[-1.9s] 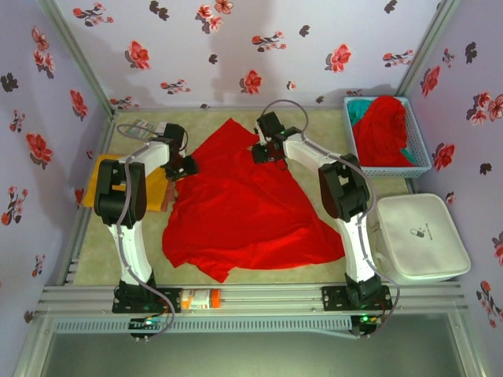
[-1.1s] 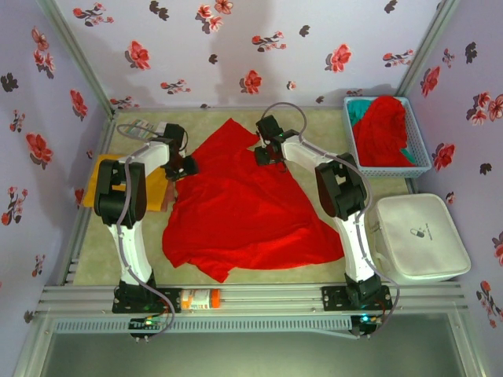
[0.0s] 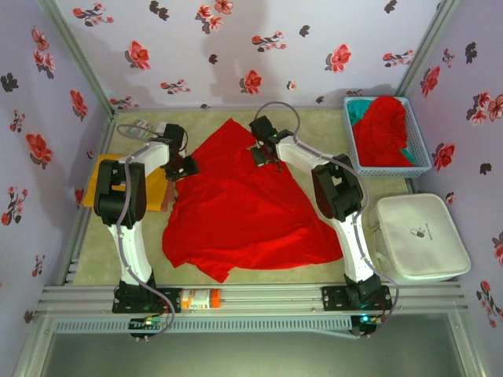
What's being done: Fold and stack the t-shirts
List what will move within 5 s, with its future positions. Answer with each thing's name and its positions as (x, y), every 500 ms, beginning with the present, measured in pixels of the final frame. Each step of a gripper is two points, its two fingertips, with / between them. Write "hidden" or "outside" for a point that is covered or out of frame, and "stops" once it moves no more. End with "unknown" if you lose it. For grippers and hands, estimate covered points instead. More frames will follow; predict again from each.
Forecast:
red t-shirt with bear print: (240, 210) (242, 210) (250, 204) (258, 199) (259, 199) (257, 185) (256, 181) stops
robot's left gripper: (184, 177)/(195, 174) (178, 179)/(187, 176) (170, 173)/(179, 169) (182, 168)/(195, 165) (202, 174)/(215, 173) (198, 156)/(210, 155) (194, 156)/(208, 155) (174, 189)/(190, 186) (172, 250)/(184, 244) (181, 254)/(191, 246) (188, 245)/(189, 244)
robot's right gripper: (264, 157)/(264, 157) (286, 149)/(286, 149) (340, 117)/(343, 117) (320, 144)/(343, 146) (302, 187)/(324, 190) (297, 169)/(317, 174) (294, 161)/(318, 167) (300, 176)/(327, 183) (320, 212)/(344, 222) (324, 216)/(346, 227) (321, 216)/(343, 226)

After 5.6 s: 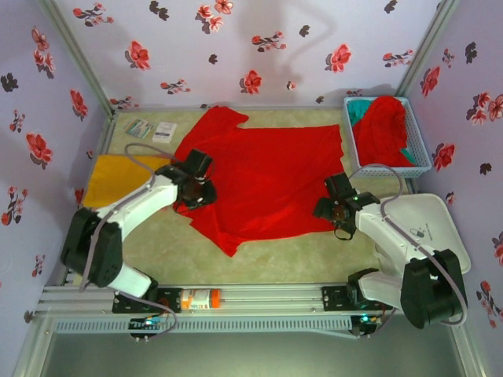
robot's left gripper: (208, 201)/(211, 200) (188, 218)/(198, 214) (184, 230)/(194, 225) (192, 221)/(195, 219) (193, 219)/(193, 219) (180, 241)/(180, 241) (176, 257)/(176, 257) (178, 251)/(178, 251) stops
robot's right gripper: (322, 212)/(344, 223) (321, 211)/(343, 222) (320, 210)/(342, 221) (321, 210)/(342, 221) (321, 212)/(343, 222) (322, 212)/(343, 222) (331, 212)/(354, 225) (343, 222)/(358, 233) (344, 222)/(349, 226) (349, 221)/(349, 221) (339, 222)/(352, 231)

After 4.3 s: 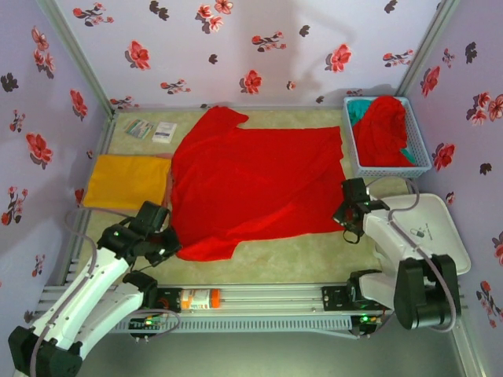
red t-shirt with bear print: (255, 184) (255, 184) (255, 184) (255, 182) (248, 163) (241, 159) (245, 189) (251, 193) (257, 194) (263, 195) (265, 205)
robot's left gripper: (178, 248)/(178, 248) (177, 247)/(177, 247) (177, 247)/(177, 247) (179, 244)/(179, 244) (170, 186)/(170, 186) (142, 104)/(142, 104) (88, 120)/(88, 120) (113, 96)/(113, 96) (168, 112)/(168, 112) (184, 106)/(184, 106) (184, 138)/(184, 138)
robot's right gripper: (347, 221)/(347, 221) (339, 220)/(355, 230) (345, 227)/(345, 227) (345, 219)/(345, 219) (349, 178)/(349, 178) (359, 123)/(359, 123) (396, 127)/(396, 127) (387, 120)/(387, 120) (340, 140)/(340, 140) (338, 131)/(338, 131) (340, 145)/(340, 145)

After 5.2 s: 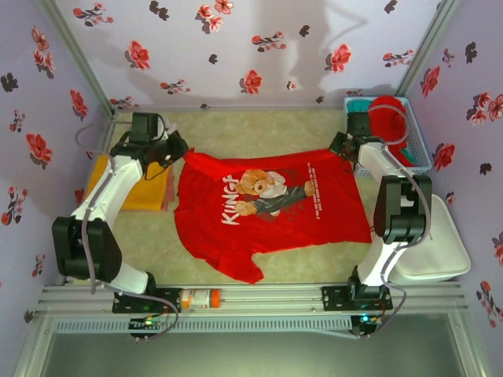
robot's left gripper: (187, 148)/(187, 148) (186, 168)/(186, 168) (185, 176)/(185, 176) (185, 179)/(185, 179) (186, 180)/(186, 180) (185, 197)/(185, 197) (186, 205)/(186, 205) (190, 164)/(190, 164) (184, 171)/(191, 165) (206, 199)/(213, 193) (205, 197)/(212, 192)
robot's right gripper: (340, 148)/(340, 148) (340, 164)/(340, 164) (340, 171)/(340, 171) (331, 175)/(344, 183) (278, 173)/(292, 179) (273, 173)/(287, 178) (276, 177)/(291, 181) (279, 178)/(294, 183) stops

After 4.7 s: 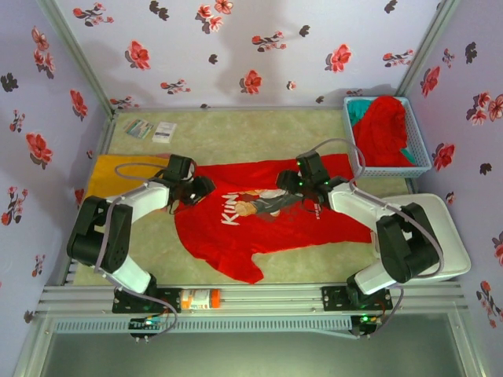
robot's left gripper: (205, 195)/(213, 189) (206, 196)/(212, 191) (208, 189)/(209, 188) (207, 190)/(207, 190) (211, 189)/(211, 189) (216, 202)/(216, 202) (202, 201)/(209, 197) (203, 222)/(209, 218) (205, 217)/(206, 216) (203, 215)/(203, 215) (193, 217)/(194, 217)
robot's right gripper: (282, 180)/(296, 185) (282, 181)/(297, 186) (282, 181)/(296, 186) (283, 180)/(297, 185) (284, 181)/(298, 186) (284, 184)/(298, 189) (282, 185)/(296, 190) (267, 189)/(281, 193) stops

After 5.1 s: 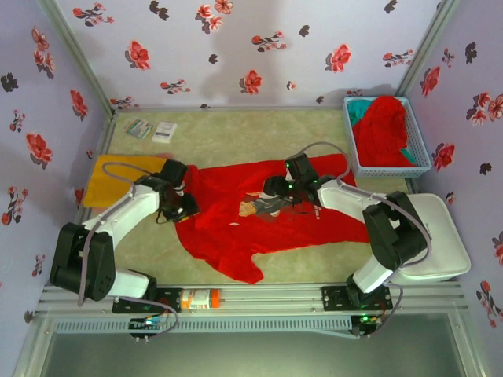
robot's left gripper: (188, 216)/(195, 212) (183, 166)/(191, 164) (193, 161)/(201, 162) (191, 167)/(196, 168) (189, 166)/(189, 166) (175, 161)/(175, 161) (169, 166)/(176, 163) (177, 167)/(187, 164) (184, 164)/(194, 162) (187, 165)/(193, 164) (174, 179)/(176, 179)
robot's right gripper: (267, 189)/(280, 194) (276, 168)/(293, 172) (291, 168)/(309, 173) (297, 173)/(314, 177) (301, 172)/(318, 177) (308, 171)/(324, 177) stops

